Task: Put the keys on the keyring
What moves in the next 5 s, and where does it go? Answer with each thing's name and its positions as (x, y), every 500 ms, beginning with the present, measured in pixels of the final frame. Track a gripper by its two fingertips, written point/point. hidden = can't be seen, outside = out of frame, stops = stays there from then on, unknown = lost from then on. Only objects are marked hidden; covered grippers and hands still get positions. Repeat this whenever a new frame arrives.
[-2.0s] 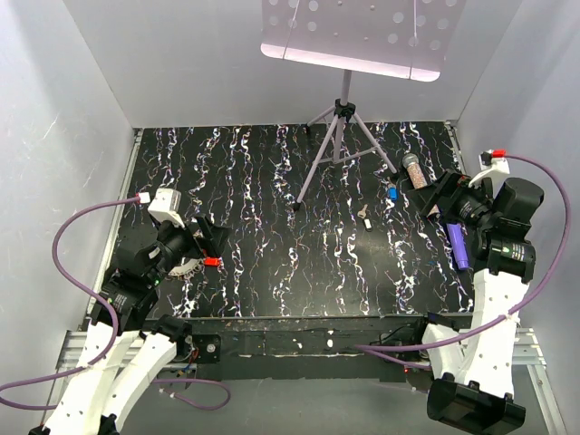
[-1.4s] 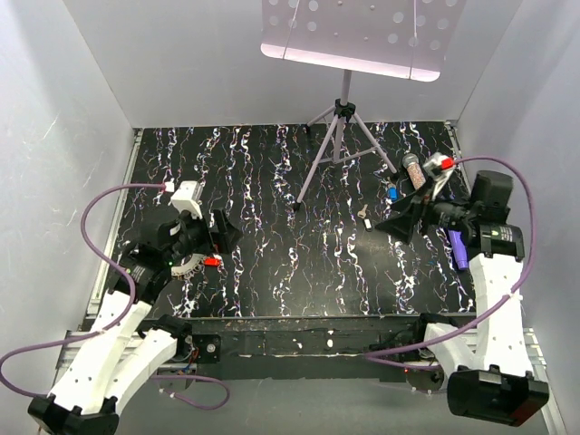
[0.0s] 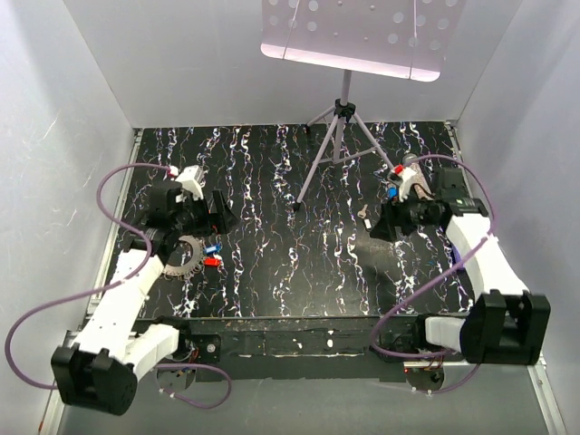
key with black and white tag: (365, 218) (365, 218) (365, 218) (365, 218) (365, 218) (364, 223) (356, 248) (353, 273) (349, 274) (346, 270) (346, 269)
robot's left gripper: (212, 223)/(238, 220) (211, 230)/(238, 228) (208, 230)/(236, 228) (208, 230)/(236, 228) (208, 231)/(236, 229) (208, 231)/(236, 229) (240, 229)/(258, 241) (309, 256)/(314, 276) (336, 268)/(340, 285) (339, 263)/(342, 272) (341, 266)/(343, 272)
robot's right gripper: (370, 233)/(384, 223) (364, 224)/(375, 215) (360, 223)/(369, 213) (361, 221)/(367, 213) (360, 221)/(365, 215) (362, 216)/(362, 216) (353, 226)/(353, 226) (350, 269)/(350, 269) (349, 268)/(349, 268) (346, 263)/(346, 263) (346, 262)/(346, 262)

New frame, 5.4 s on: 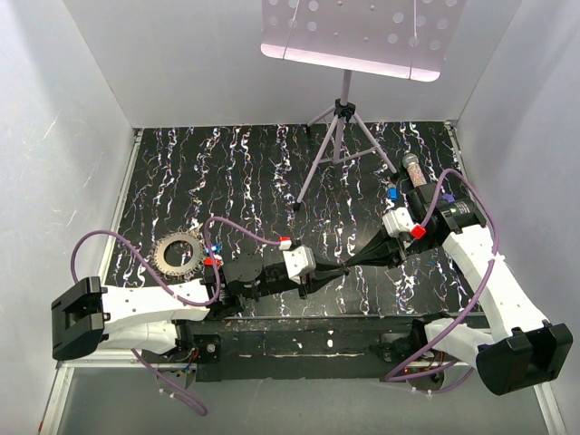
key with black and white tag: (346, 269) (347, 269) (347, 268) (345, 268) (344, 267) (341, 267) (330, 272) (329, 268) (331, 264) stops
robot's left gripper: (342, 266)/(344, 272) (342, 264)/(344, 271) (344, 264)/(347, 270) (345, 264)/(347, 269) (346, 263)/(347, 265) (338, 264)/(338, 265) (328, 267)/(329, 269) (327, 262)/(328, 264) (329, 258)/(330, 260) stops
robot's right gripper: (346, 262)/(346, 262) (346, 262)/(346, 262) (346, 262)/(346, 262) (346, 262)/(346, 262) (346, 261)/(346, 261) (348, 265)/(344, 255) (348, 264)/(343, 249) (340, 264)/(336, 253) (337, 262)/(333, 253) stops

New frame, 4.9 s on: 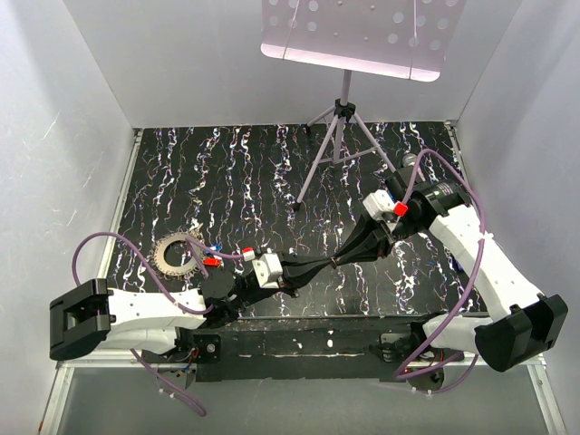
key with black and white tag: (333, 263) (334, 266) hidden hidden hidden (391, 266) stops
robot's left gripper: (330, 258)/(331, 260) (331, 259)/(332, 261) (296, 241)/(314, 273) (280, 251)/(302, 280) (275, 251)/(298, 279) (271, 253)/(294, 280) (270, 252)/(293, 279) (270, 253)/(293, 280) (261, 242)/(289, 264) (210, 231)/(241, 229) (179, 234)/(206, 222)
robot's right gripper: (335, 262)/(333, 257) (334, 260)/(334, 260) (354, 265)/(354, 265) (402, 273)/(402, 273) (406, 274)/(406, 274) (389, 258)/(389, 258) (387, 255)/(387, 255) (384, 254)/(388, 251) (377, 235)/(381, 231) (369, 229)/(372, 223) (369, 230)/(371, 223)

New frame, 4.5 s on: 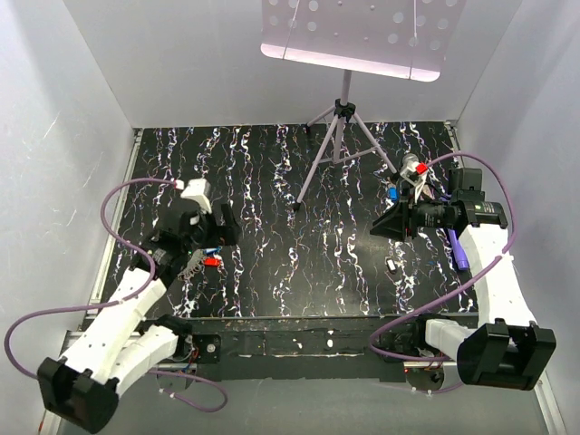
large metal keyring with coloured tags: (179, 254) (179, 254) (179, 254) (179, 254) (180, 254) (196, 248) (226, 236) stops
robot's left gripper: (209, 231)/(240, 228) (179, 234)/(206, 222) (175, 229)/(193, 221) (179, 235)/(195, 230) (186, 253)/(207, 244) (214, 244)/(232, 237) (234, 222)/(253, 219) (225, 250)/(240, 249) (228, 247)/(234, 246) (227, 251)/(233, 250) (228, 252)/(234, 251)

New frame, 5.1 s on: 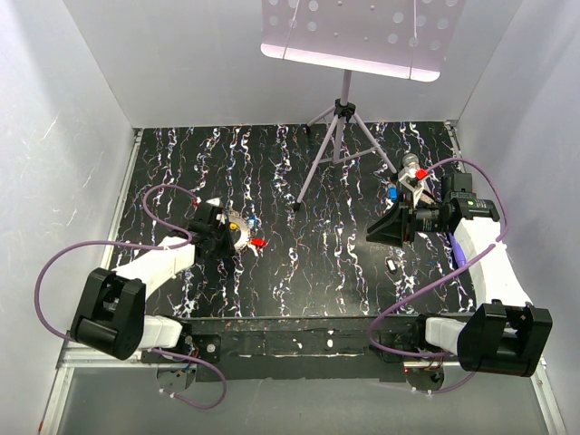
large metal keyring with coloured tags: (227, 234) (227, 234) (227, 234) (228, 234) (229, 235) (231, 239) (233, 240) (235, 240) (247, 244) (276, 256) (305, 268)
robot's left gripper: (227, 254)/(234, 252) (230, 254)/(234, 253) (233, 252)/(237, 251) (234, 253)/(236, 252) (233, 249)/(235, 249) (240, 252)/(241, 252) (244, 257)/(245, 256) (244, 257)/(246, 256) (259, 231)/(260, 231) (291, 243)/(292, 244) (301, 250)/(301, 251)
robot's right gripper: (366, 236)/(367, 229) (366, 236)/(367, 229) (366, 236)/(367, 229) (366, 236)/(367, 229) (366, 236)/(367, 229) (366, 237)/(367, 230) (366, 237)/(367, 230) (366, 237)/(367, 230) (362, 245)/(361, 235) (338, 242)/(332, 226) (324, 252)/(319, 240)

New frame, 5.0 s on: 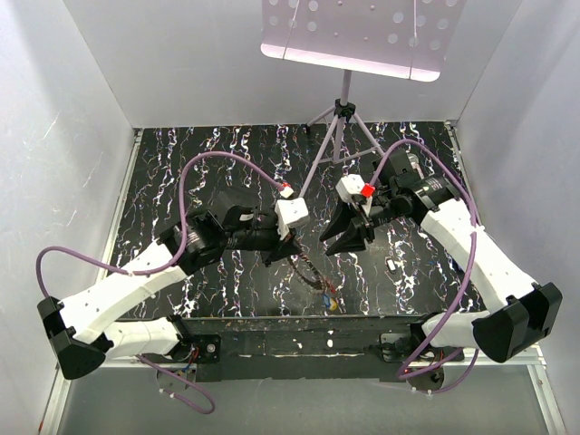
robot's left gripper: (301, 250)/(302, 251) (311, 247)/(312, 248) (312, 249)/(313, 250) (312, 251)/(312, 252) (313, 249)/(314, 250) (313, 249)/(314, 250) (312, 249)/(313, 251) (308, 253)/(308, 255) (296, 253)/(296, 254) (300, 250)/(300, 251) (303, 249)/(304, 251)
robot's right gripper: (324, 253)/(319, 240) (319, 256)/(314, 247) (318, 254)/(314, 245) (320, 247)/(317, 239) (316, 250)/(314, 243) (314, 250)/(313, 248) (313, 250)/(313, 250) (316, 256)/(311, 244) (332, 258)/(318, 231) (314, 267)/(308, 250) (304, 255)/(302, 246)

